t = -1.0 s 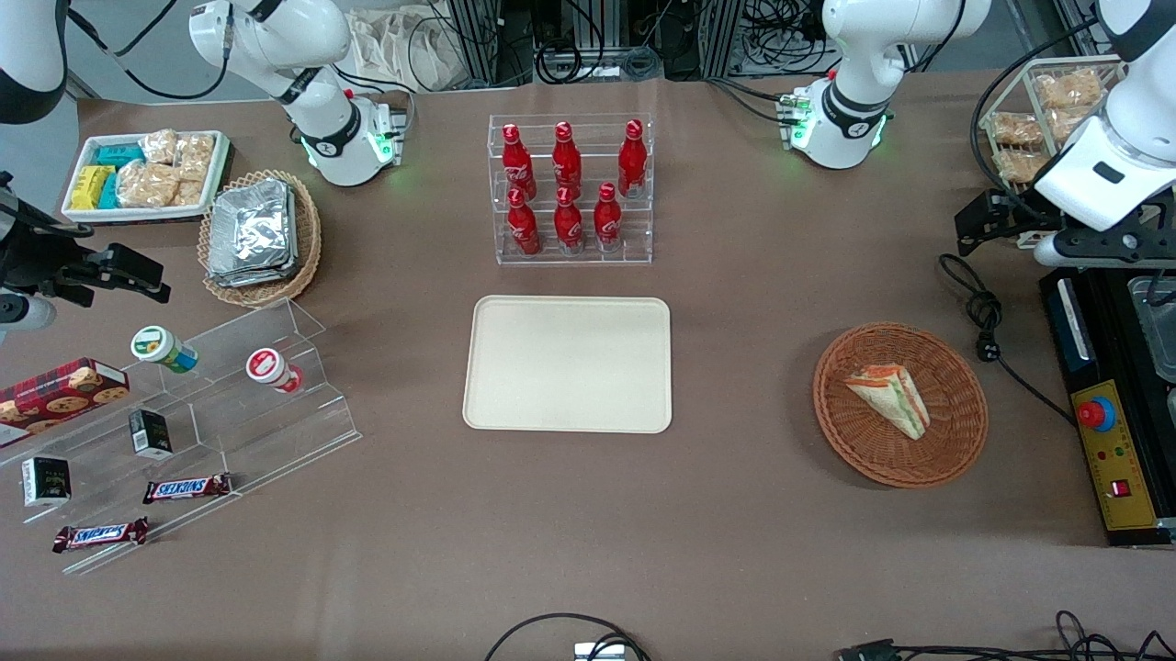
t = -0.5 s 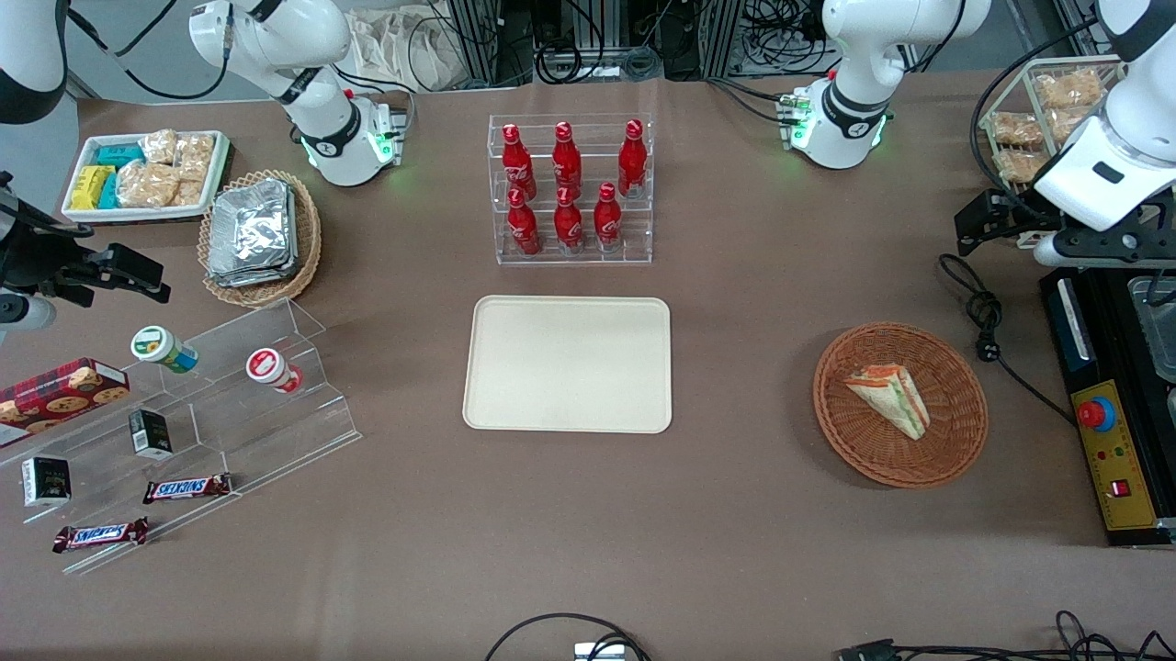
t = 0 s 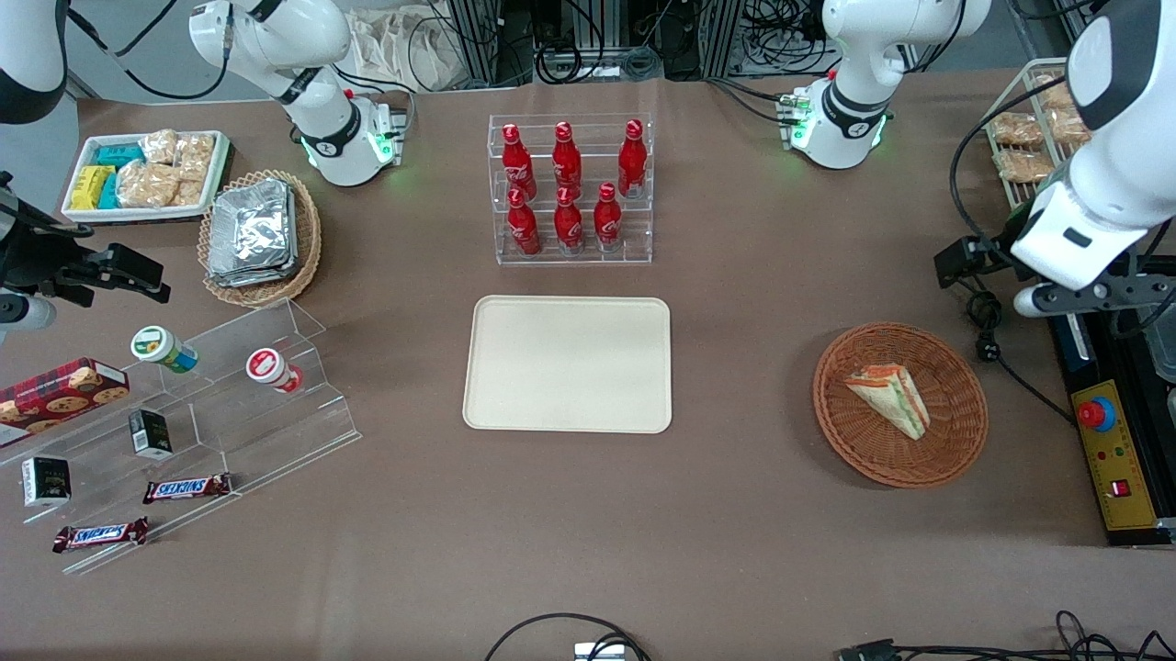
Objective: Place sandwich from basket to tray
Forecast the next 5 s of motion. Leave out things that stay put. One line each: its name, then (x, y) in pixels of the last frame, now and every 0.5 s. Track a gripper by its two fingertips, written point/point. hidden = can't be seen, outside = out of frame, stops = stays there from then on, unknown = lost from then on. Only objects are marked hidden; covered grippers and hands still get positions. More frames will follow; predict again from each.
wrapped triangular sandwich: (889, 398) (889, 398) (889, 398) (889, 398) (890, 399) (893, 400) (926, 390) (901, 357) (799, 328) (680, 357) (644, 382)
gripper: (945, 281)/(1016, 274) (921, 351)/(979, 328) (884, 384)/(929, 356) (875, 391)/(914, 362) (876, 393)/(909, 367) (886, 389)/(899, 379) (927, 375)/(936, 371) (931, 331)/(943, 331) (793, 280)/(805, 283) (675, 320)/(685, 322) (638, 354)/(646, 355)

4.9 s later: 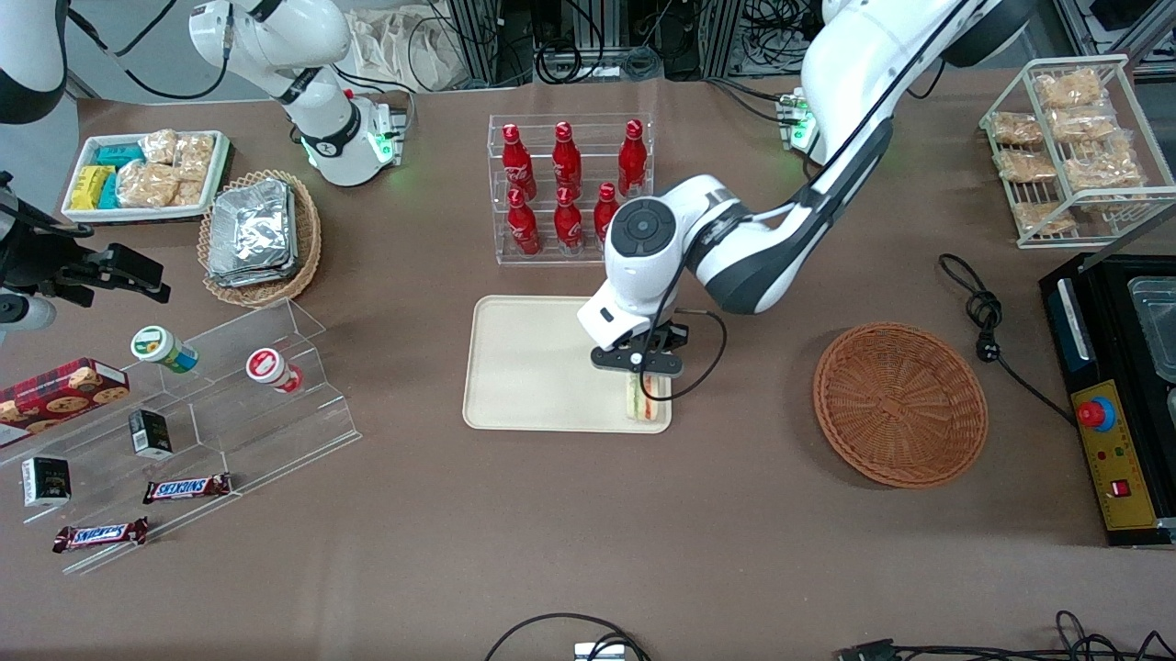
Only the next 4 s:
gripper: (640, 352)/(649, 353) (634, 353)/(642, 354) (628, 353)/(636, 354) (621, 354)/(643, 356) (609, 354)/(657, 361) (603, 360)/(655, 365) (647, 364)/(706, 369) (798, 328)/(866, 323) (951, 278)/(1025, 269)

